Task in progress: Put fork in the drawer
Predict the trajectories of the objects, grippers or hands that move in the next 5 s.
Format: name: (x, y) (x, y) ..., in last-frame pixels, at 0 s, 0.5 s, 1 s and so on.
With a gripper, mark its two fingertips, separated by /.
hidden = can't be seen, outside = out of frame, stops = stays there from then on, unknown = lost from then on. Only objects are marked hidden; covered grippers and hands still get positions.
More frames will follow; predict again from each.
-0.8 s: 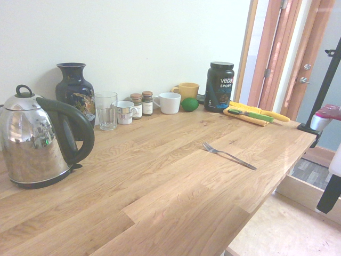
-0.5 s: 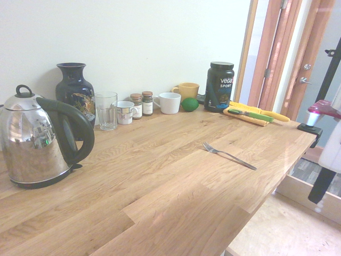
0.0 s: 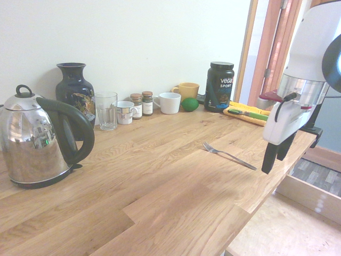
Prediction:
silver metal fork: (229, 155) (229, 155) (229, 155) (229, 155) (229, 155) (229, 155) (229, 155) (229, 155) (229, 152) (228, 150) (228, 145)
robot gripper: (265, 173)/(280, 159) (240, 158)/(256, 147) (229, 156)/(242, 146) (221, 156)/(235, 147) (220, 155)/(233, 146) (220, 155)/(232, 148) (221, 155)/(230, 150) (222, 155)/(228, 151) (222, 152)/(227, 149) (222, 150)/(225, 148) (222, 145)/(225, 144)

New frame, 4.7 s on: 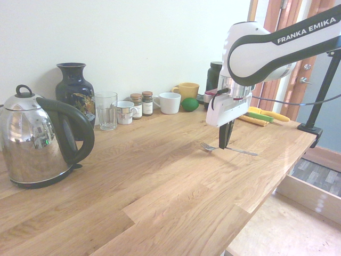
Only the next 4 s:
silver metal fork: (228, 149) (229, 143) (229, 137) (248, 141) (291, 165) (334, 195) (334, 207) (323, 232) (315, 249)
robot gripper: (222, 149)/(225, 147) (222, 143)/(226, 141) (223, 137)/(226, 136) (241, 142)/(245, 140) (284, 164)/(288, 162) (328, 196)/(331, 193) (328, 207)/(331, 205) (318, 232)/(321, 229) (310, 249)/(313, 246)

